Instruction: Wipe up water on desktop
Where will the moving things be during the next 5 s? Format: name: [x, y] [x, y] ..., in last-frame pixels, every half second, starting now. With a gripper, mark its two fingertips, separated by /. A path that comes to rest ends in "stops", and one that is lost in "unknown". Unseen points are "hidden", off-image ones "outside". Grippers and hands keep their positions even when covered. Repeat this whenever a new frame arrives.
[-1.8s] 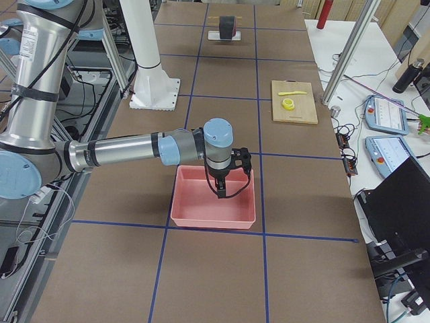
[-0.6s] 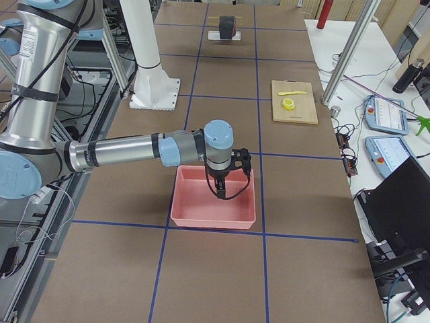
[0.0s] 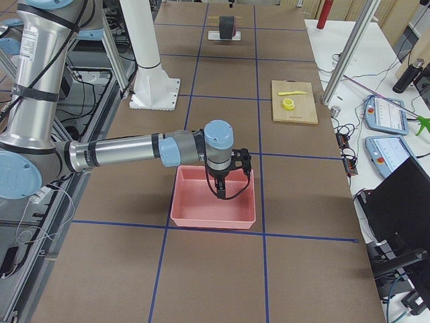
dark grey cloth: [227, 28] [227, 28] [227, 28] [227, 28] [227, 28] [228, 27] [231, 25] [234, 23] [236, 24] [236, 42] [236, 59]
robot's left gripper: [232, 4]/[230, 9] [230, 8]/[230, 12] [227, 15]/[227, 20] [226, 18]/[227, 21] [226, 18]/[227, 20] [226, 18]/[226, 19] [224, 17]/[224, 17] [225, 14]/[225, 14] [239, 13]/[239, 13] [243, 31]/[244, 31] [237, 49]/[237, 50]
robot's right gripper: [218, 173]/[220, 194] [217, 175]/[220, 196] [217, 177]/[219, 198] [217, 177]/[219, 198] [217, 176]/[219, 197] [217, 176]/[219, 197] [217, 175]/[219, 196] [219, 162]/[222, 183] [229, 128]/[231, 147] [231, 95]/[236, 111] [225, 75]/[232, 89]

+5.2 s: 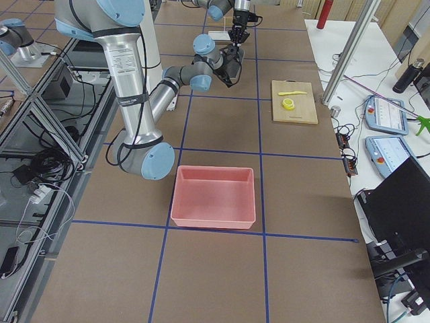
dark grey cloth: [234, 63] [230, 67] [226, 70] [221, 72] [217, 73] [216, 72] [215, 71] [215, 73] [215, 79] [216, 86] [213, 96]
robot's left gripper: [236, 53]/[236, 53] [232, 57]/[233, 57] [229, 59]/[229, 59] [224, 61]/[224, 61] [220, 61]/[220, 62] [218, 62]/[219, 62] [218, 62]/[218, 62] [221, 57]/[224, 57] [234, 45]/[246, 43] [241, 39]/[252, 37] [243, 35]/[253, 34]
robot's right gripper: [222, 72]/[230, 86] [214, 69]/[223, 81] [210, 68]/[219, 79] [210, 66]/[218, 77] [210, 66]/[217, 77] [212, 70]/[214, 72] [212, 70]/[213, 71] [212, 68]/[212, 69] [213, 70]/[213, 71] [214, 81]/[214, 82] [213, 100]/[213, 101]

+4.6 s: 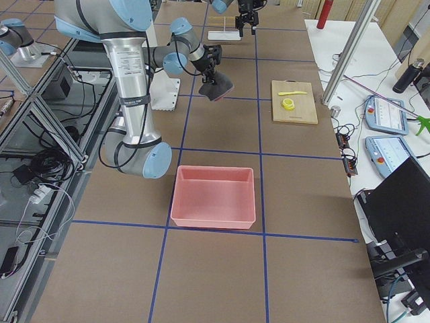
dark grey cloth: [216, 87] [212, 98] [207, 109] [204, 109] [204, 98] [206, 114] [208, 130] [208, 124] [205, 110] [204, 132] [205, 122]
robot's left gripper: [241, 38]/[252, 36] [244, 34]/[253, 33] [243, 24]/[249, 24] [243, 17]/[249, 18] [244, 16]/[250, 17] [245, 14]/[251, 15] [247, 8]/[252, 9] stops
robot's right gripper: [215, 84]/[215, 85] [212, 105]/[212, 106] [207, 114]/[207, 115] [204, 100]/[203, 100] [206, 92]/[206, 92] [211, 114]/[210, 114] [210, 133]/[210, 134] [207, 120]/[207, 120] [206, 103]/[206, 103] [204, 131]/[204, 131] [204, 123]/[204, 124]

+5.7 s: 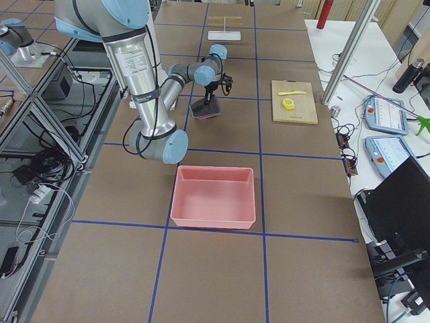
dark grey cloth: [206, 108] [208, 140] [209, 171] [211, 198] [212, 208] stops
robot's left gripper: [247, 7]/[251, 8] [247, 7]/[251, 8] [247, 7]/[251, 8] [246, 7]/[251, 8] [246, 7]/[250, 8] [245, 5]/[247, 7] outside/[242, 5] outside/[240, 2] outside/[238, 3] outside/[235, 5] [234, 1]/[233, 7]
robot's right gripper: [209, 110]/[209, 110] [214, 133]/[214, 133] [214, 165]/[214, 166] [209, 174]/[213, 185] [208, 169]/[213, 187] [211, 171]/[214, 191] [216, 178]/[218, 199] [221, 186]/[224, 208] stops

